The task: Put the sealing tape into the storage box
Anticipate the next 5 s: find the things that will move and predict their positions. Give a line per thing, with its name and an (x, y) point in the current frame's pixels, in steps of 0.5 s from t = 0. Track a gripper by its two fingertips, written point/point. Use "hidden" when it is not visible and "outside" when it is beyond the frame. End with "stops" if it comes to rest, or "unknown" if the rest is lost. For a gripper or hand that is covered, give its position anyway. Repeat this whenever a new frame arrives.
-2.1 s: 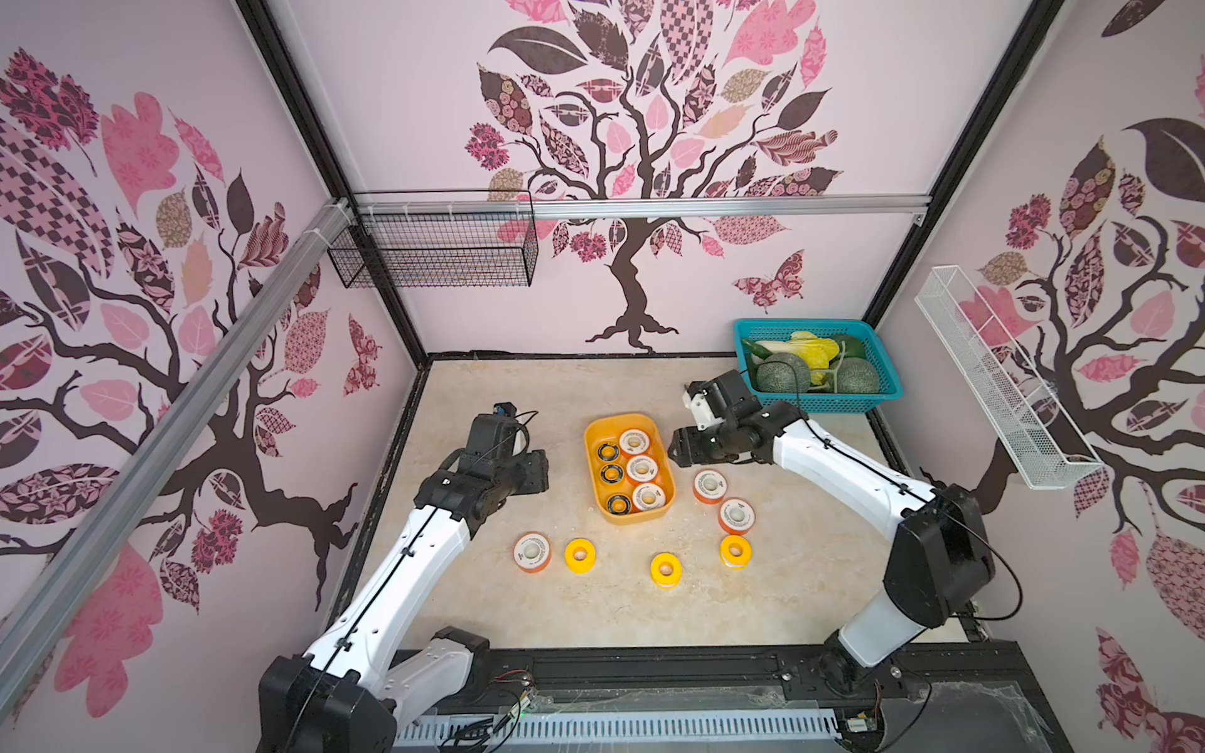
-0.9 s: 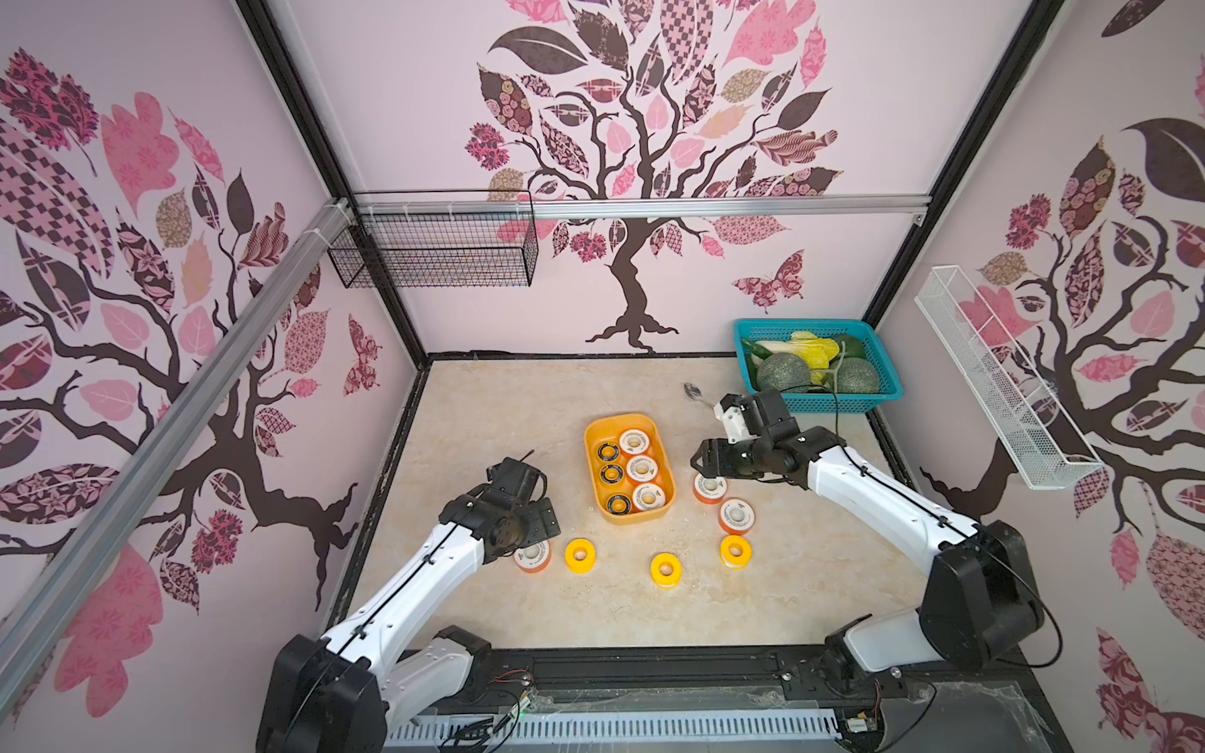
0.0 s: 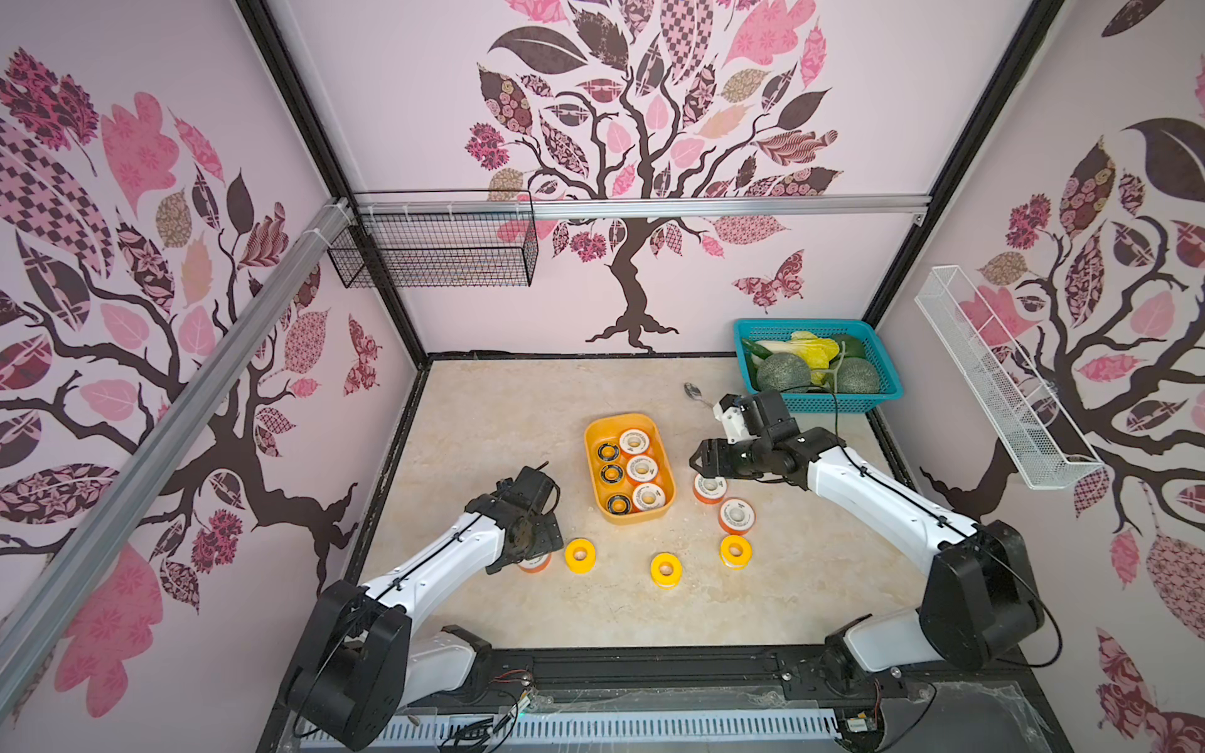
orange and white tape roll: (533, 552) (531, 552) (528, 548) (522, 535) hidden (582, 422) (608, 420) (616, 423) (623, 428) (629, 433) (631, 437)
robot's left gripper: (505, 557)/(551, 541) (509, 560)/(551, 547) (508, 554)/(542, 545) (503, 517)/(538, 510) (523, 457)/(558, 455) (564, 424)/(597, 423) (593, 419)/(623, 419) (600, 423)/(630, 422) (603, 430)/(632, 429) (612, 428)/(641, 428) (614, 433)/(643, 433)
robot's right gripper: (691, 462)/(717, 464) (690, 462)/(716, 464) (689, 462)/(715, 464) (690, 462)/(715, 464) (698, 461)/(724, 465) (704, 465)/(729, 470) (693, 477)/(704, 480) (674, 481)/(684, 483) (668, 488)/(678, 490) stops

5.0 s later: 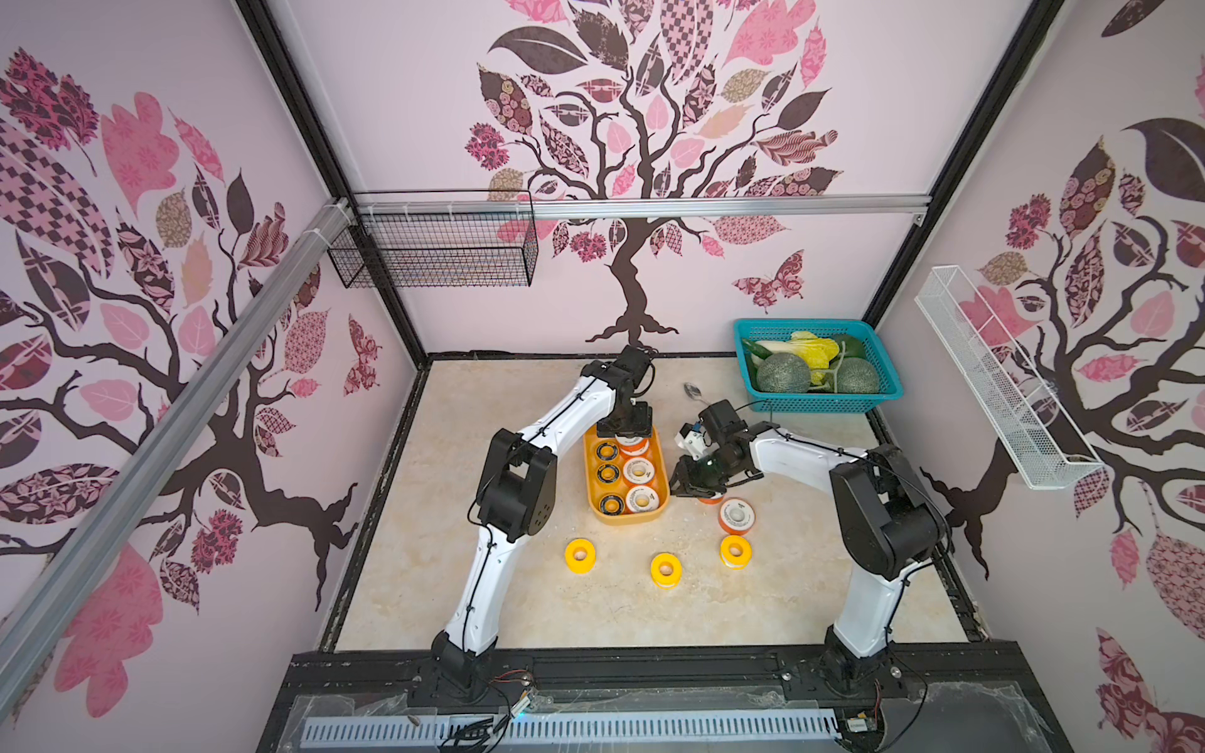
robot's left gripper: (614, 432)/(643, 432) (615, 434)/(645, 434) (616, 432)/(650, 431) (612, 413)/(648, 412) (564, 419)/(603, 419) (523, 447)/(566, 448) stops
robot's right gripper: (665, 492)/(676, 494) (666, 494)/(676, 495) (665, 494)/(676, 496) (669, 484)/(684, 486) (689, 468)/(708, 470) (698, 473)/(723, 473) (696, 474)/(734, 469) (692, 484)/(731, 476) (695, 487)/(729, 481) stops

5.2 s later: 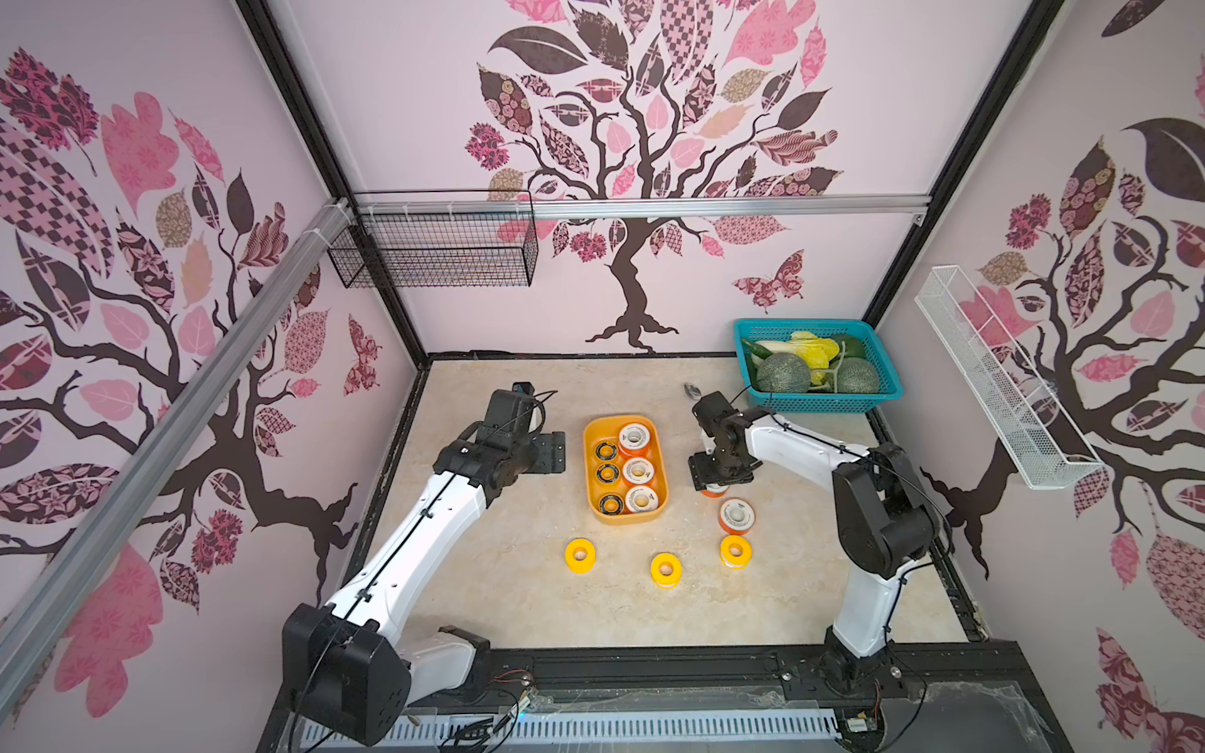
orange and white tape roll: (714, 482) (691, 456) (653, 453) (640, 458) stops
robot's right gripper: (697, 484)/(728, 479) (671, 460)/(700, 455) (634, 462)/(662, 449) (629, 467)/(656, 451) (624, 471)/(650, 454) (628, 476)/(653, 458) (628, 477)/(653, 459) (628, 477)/(654, 459) (626, 474)/(654, 454) (626, 472)/(654, 452) (633, 447)/(666, 433)

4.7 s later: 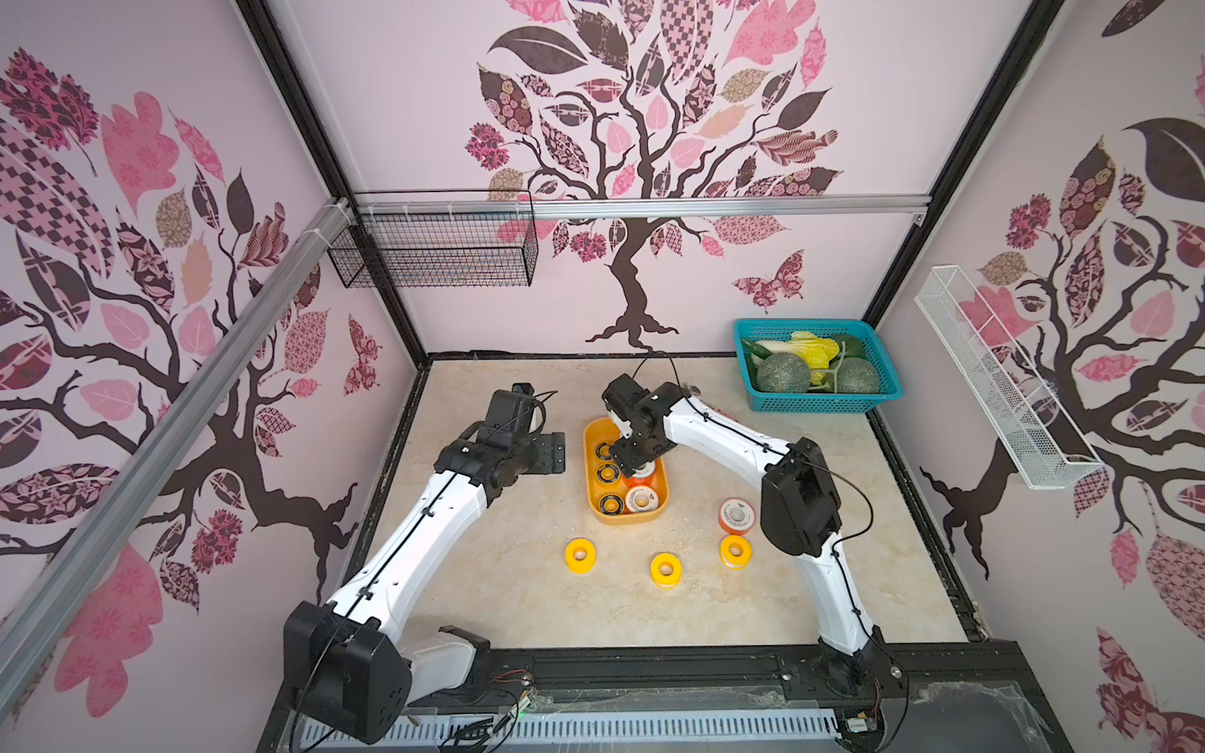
orange and white tape roll: (736, 516) (736, 516) (736, 516) (736, 516) (736, 516) (736, 516) (736, 516) (725, 516) (708, 516) stops
robot's left gripper: (519, 448)/(562, 449) (525, 451)/(568, 452) (544, 459)/(586, 465) (565, 465)/(605, 474) (635, 479)/(674, 500) (693, 495)/(730, 520) (703, 505)/(735, 527) (698, 506)/(732, 529) (693, 499)/(728, 523) stops
robot's right gripper: (624, 466)/(654, 447) (658, 444)/(691, 436) (697, 455)/(730, 456) (720, 461)/(753, 467) (738, 460)/(771, 472) (758, 471)/(785, 485) (763, 511)/(768, 515) (742, 515)/(746, 517) (740, 502)/(750, 507) (753, 498)/(764, 505) (753, 499)/(764, 506)

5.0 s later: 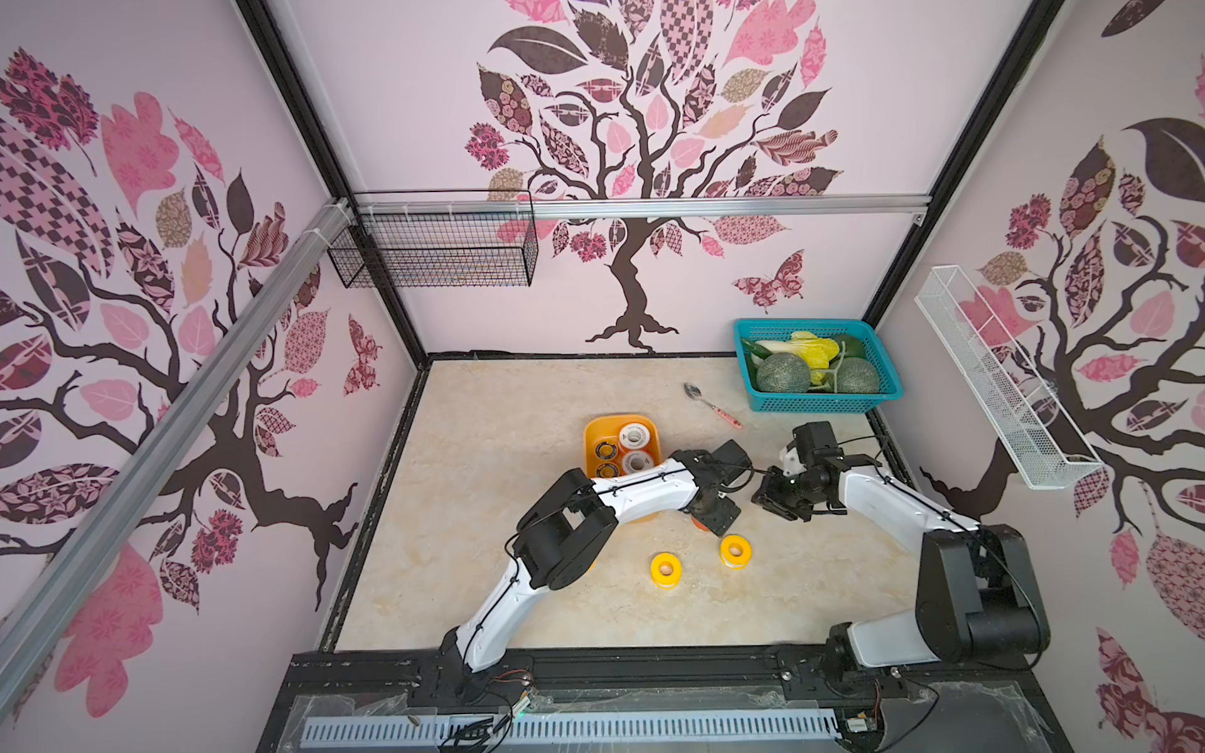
orange and white tape roll: (708, 514) hidden (633, 489) (629, 490) (631, 492) stops
robot's left gripper: (694, 500)/(723, 523) (696, 468)/(727, 490) (630, 460)/(663, 475) (611, 477)/(645, 489) (615, 482)/(647, 493) (617, 486)/(649, 496) (619, 486)/(653, 497) (622, 485)/(657, 496) (625, 484)/(661, 494) (624, 469)/(664, 479) (586, 445)/(629, 449)
robot's right gripper: (753, 499)/(764, 506) (752, 499)/(764, 506) (726, 496)/(739, 502) (679, 481)/(689, 485) (662, 483)/(670, 486) (659, 486)/(666, 488) (660, 486)/(666, 488) (660, 486)/(666, 488) (661, 486)/(667, 489) (662, 485)/(673, 489) (680, 474)/(698, 476)

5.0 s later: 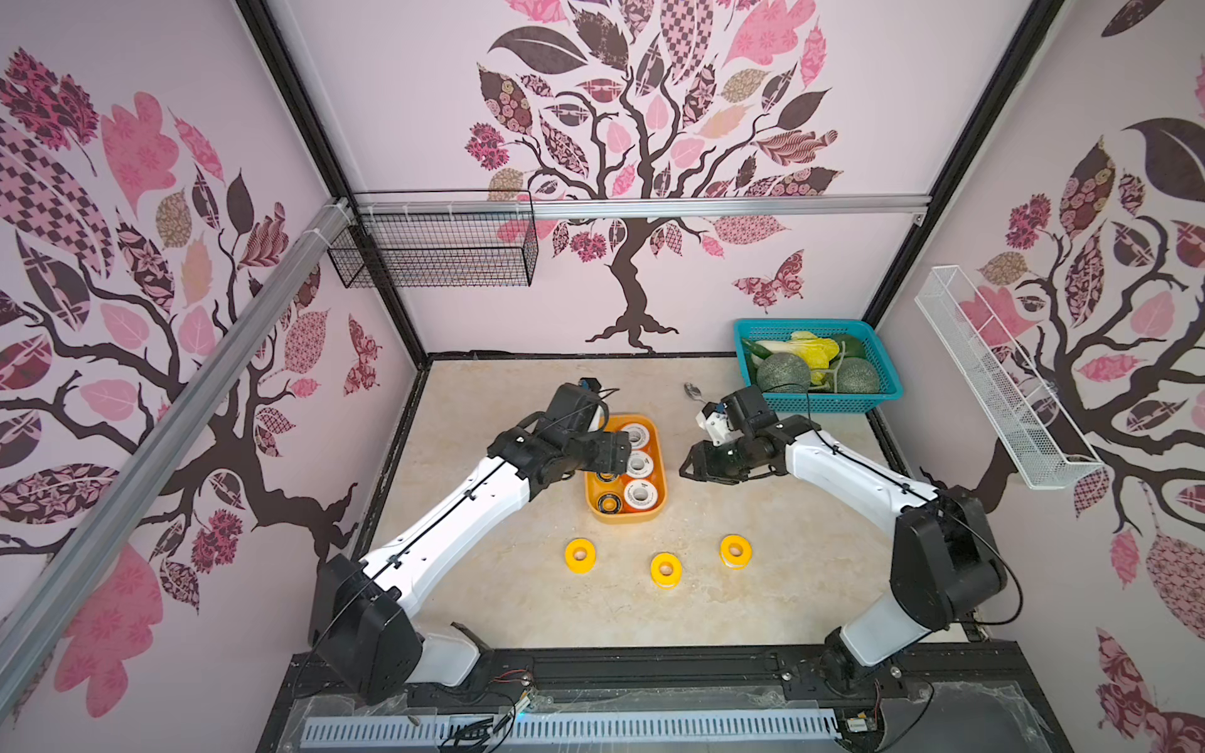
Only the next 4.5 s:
yellow tape roll: (736, 552) (736, 552) (736, 552) (736, 552) (736, 551) (738, 550) (733, 538) (706, 495) (664, 456) (636, 441)
robot's left gripper: (586, 445)/(629, 449) (526, 461)/(567, 454) stops
robot's right gripper: (680, 474)/(698, 476) (714, 507)/(740, 508) (721, 541)/(756, 540) (720, 547)/(759, 545) (718, 551)/(754, 549) (720, 551)/(749, 550) (717, 541)/(747, 539) (691, 493)/(720, 490) (646, 452)/(673, 448) (619, 440)/(644, 436)

